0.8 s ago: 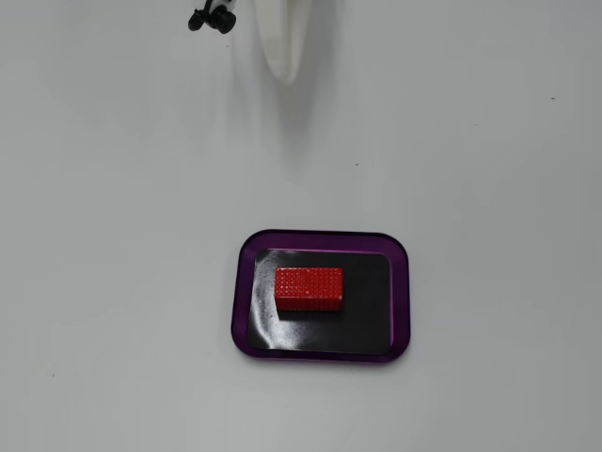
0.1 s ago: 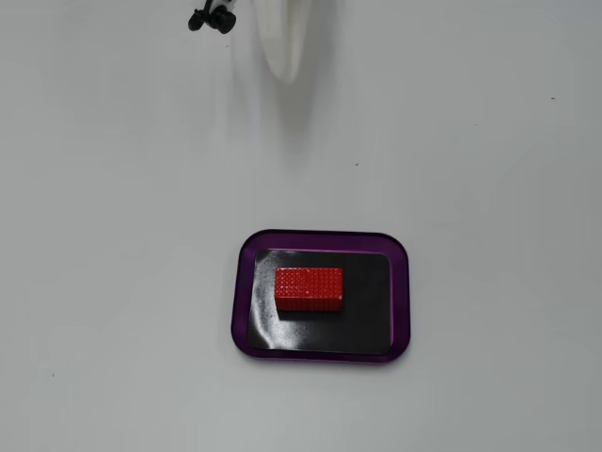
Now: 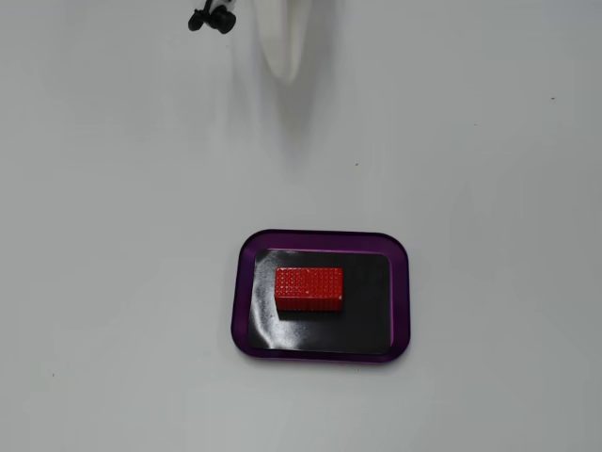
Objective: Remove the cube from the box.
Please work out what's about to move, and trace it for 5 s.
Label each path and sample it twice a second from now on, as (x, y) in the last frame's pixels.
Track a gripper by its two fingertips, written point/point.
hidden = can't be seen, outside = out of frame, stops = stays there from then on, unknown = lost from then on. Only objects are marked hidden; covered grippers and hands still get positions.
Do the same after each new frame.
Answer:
red rectangular block: (309, 289) (309, 289) (309, 289) (309, 289) (309, 288) (309, 286) (309, 284) (307, 252) (306, 199) (304, 146) (303, 126)
white robot gripper: (283, 80)/(290, 84) (238, 74)/(255, 81) (243, 141)/(259, 136) (296, 273)/(299, 239) (305, 314)/(305, 267) (308, 313)/(307, 269) (310, 311)/(309, 271) (311, 278)/(309, 242) (309, 222)/(307, 191) (308, 167)/(305, 141) (308, 145)/(305, 121)

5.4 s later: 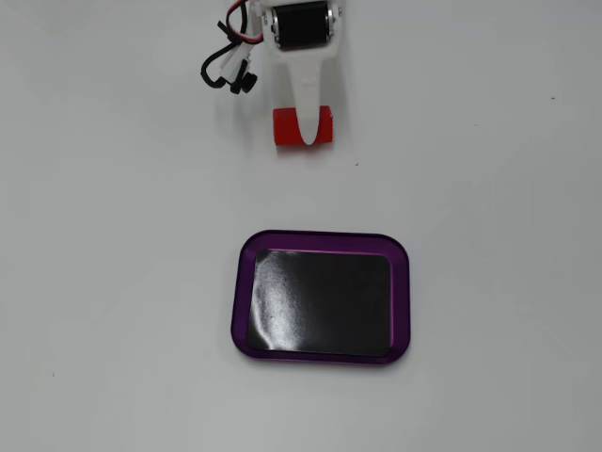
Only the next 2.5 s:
red rectangular block: (303, 126) (302, 137) (301, 148) (300, 157) stops
white robot gripper: (309, 145)/(306, 121) outside outside outside outside (256, 74)/(267, 83)

